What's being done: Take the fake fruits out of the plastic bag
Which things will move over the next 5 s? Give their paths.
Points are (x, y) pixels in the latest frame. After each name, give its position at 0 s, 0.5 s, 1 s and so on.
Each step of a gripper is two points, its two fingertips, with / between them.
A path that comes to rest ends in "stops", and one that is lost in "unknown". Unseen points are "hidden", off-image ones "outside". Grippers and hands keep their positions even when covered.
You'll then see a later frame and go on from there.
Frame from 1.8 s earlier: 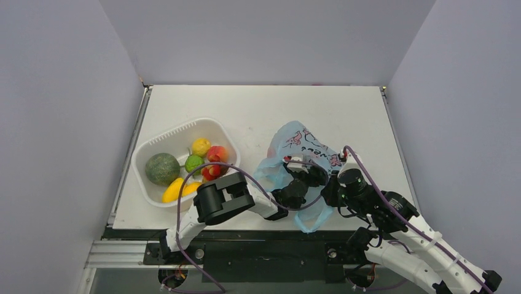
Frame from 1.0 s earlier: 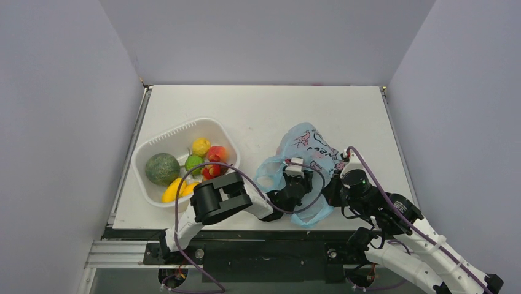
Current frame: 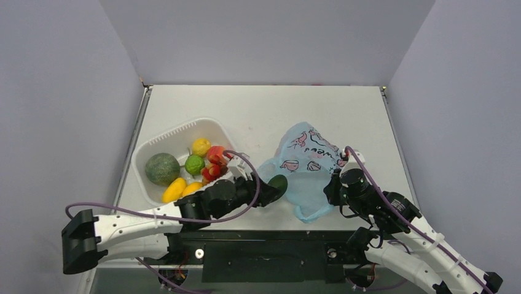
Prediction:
light blue printed plastic bag: (304, 171) (302, 171) (303, 172) (303, 171) (303, 171) (303, 171) (297, 163) (292, 165) (296, 169) stops
dark green avocado: (276, 187) (235, 172) hidden hidden hidden (201, 153) hidden hidden (201, 153) stops
robot's left gripper: (272, 188)/(279, 189) (230, 175)/(239, 175) (207, 144)/(216, 140) (204, 153)/(216, 148) (203, 150)/(218, 145) (206, 150)/(220, 145) (239, 169)/(249, 167) (253, 174)/(261, 176) (273, 184)/(279, 186) (284, 177)/(290, 178) (281, 158)/(295, 161)
robot's right gripper: (324, 189)/(324, 189) (322, 191)/(322, 191) (315, 199)/(315, 199) (320, 194)/(320, 194) (320, 193)/(320, 193) (322, 193)/(322, 193) (296, 172)/(296, 172) (293, 175)/(293, 175) (300, 188)/(300, 188) (300, 188)/(300, 188) (303, 196)/(303, 196)

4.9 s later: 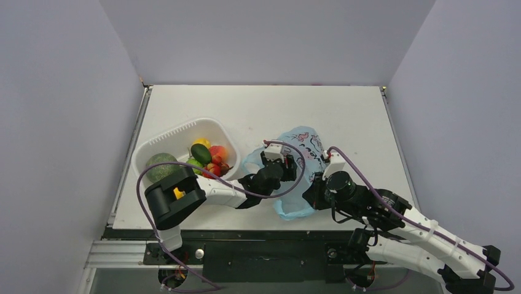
light blue printed plastic bag: (293, 171) (301, 167) (309, 166) (315, 175) (318, 173) (318, 172) (310, 170) (301, 172) (296, 173) stops
red apple: hidden hidden hidden (298, 164) hidden hidden (301, 162) (303, 171) (302, 172) (300, 175) (299, 177)
robot's left gripper: (282, 160)/(295, 162) (279, 146)/(296, 147) (268, 154)/(284, 154) (264, 164)/(279, 167) (261, 171)/(274, 182) (271, 168)/(278, 173) (278, 138)/(278, 138) (261, 168)/(261, 168) (249, 158)/(253, 159) (250, 177)/(254, 181) (284, 202)/(292, 209)
robot's right gripper: (303, 195)/(303, 195) (302, 197)/(302, 197) (302, 200)/(302, 200) (313, 208)/(313, 208) (328, 194)/(328, 194) (329, 194)/(329, 194) (347, 170)/(347, 170) (340, 176)/(340, 176) (333, 190)/(333, 190) stops

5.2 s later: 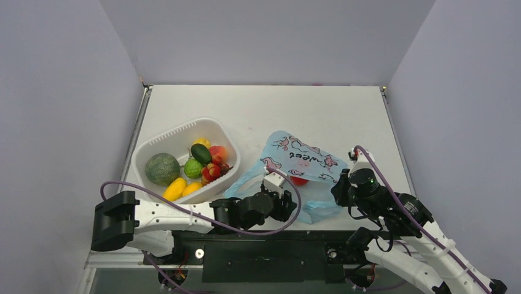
light blue printed plastic bag: (296, 176) (297, 176) (297, 177) (297, 177) (296, 176) (296, 175) (296, 174) (299, 170) (316, 171) (324, 169) (325, 169)
red apple: (299, 177) (299, 177) (300, 178) (304, 178) (304, 178) (293, 177) (275, 175) (275, 178) (305, 194) (285, 183) (237, 162)
red strawberry-like fruit: hidden hidden hidden hidden hidden hidden (283, 166) (293, 174) (323, 182) hidden (341, 191)
robot's left gripper: (287, 197)/(295, 202) (296, 184)/(310, 191) (291, 171)/(311, 180) (289, 167)/(308, 174) (297, 173)/(310, 180) (302, 179)/(315, 186) (281, 172)/(293, 182) (262, 161)/(272, 169) (326, 196)/(331, 202) (284, 172)/(290, 182) (237, 157)/(251, 163)
robot's right gripper: (331, 190)/(331, 190) (330, 190)/(330, 190) (331, 191)/(331, 191) (330, 191)/(330, 191) (330, 191)/(330, 191) (334, 192)/(334, 192) (339, 192)/(339, 192) (337, 190)/(337, 190) (355, 172)/(355, 172) (356, 178)/(356, 178) (353, 180)/(353, 180)

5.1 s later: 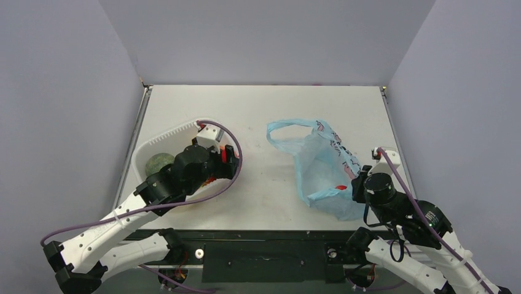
light blue printed plastic bag: (326, 170) (324, 171) (323, 171) (317, 165) (304, 168) (298, 173) (299, 175) (303, 178) (304, 179) stops
red apple: (224, 158) hidden hidden (186, 176) stops
robot's left gripper: (221, 154)/(238, 158) (181, 152)/(198, 151) (175, 158)/(200, 155) (184, 158)/(208, 156) (202, 167)/(221, 167) (256, 195)/(267, 205) (284, 193)/(301, 205) (292, 182)/(310, 191) (300, 173)/(321, 183) (303, 167)/(324, 177) (309, 162)/(321, 167)
robot's right gripper: (351, 180)/(351, 180) (345, 184)/(345, 184) (343, 184)/(343, 184) (328, 171)/(328, 171) (290, 175)/(290, 175) (316, 195)/(316, 195) (326, 198)/(326, 198) stops

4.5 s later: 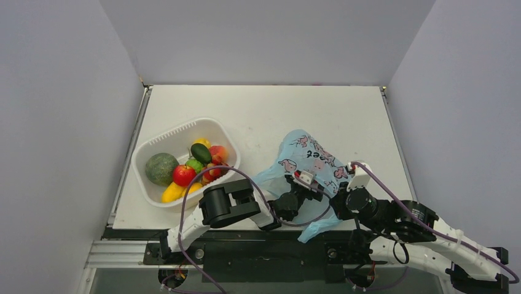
light blue printed plastic bag: (304, 180) (307, 179) (307, 178) (307, 176) (309, 173) (311, 172) (321, 174) (326, 176) (349, 178) (363, 179) (360, 177)
red strawberry-like fruit: hidden hidden hidden (310, 196) (291, 202) (250, 179) (207, 151) hidden (210, 156) stops
robot's left gripper: (303, 168)/(324, 178) (308, 161)/(321, 167) (302, 168)/(313, 175) (313, 190)/(320, 198) (294, 198)/(300, 207) (247, 173)/(257, 180) (199, 149)/(212, 149) (204, 147)/(223, 146) (192, 146)/(213, 146) (183, 147)/(205, 147) (185, 151)/(207, 152)
robot's right gripper: (329, 201)/(329, 201) (327, 200)/(327, 200) (327, 200)/(327, 200) (332, 191)/(332, 191) (333, 186)/(333, 186) (341, 185)/(341, 185) (351, 185)/(351, 185) (359, 187)/(359, 187) (377, 175)/(377, 175) (387, 170)/(388, 170) (361, 170)/(382, 177)

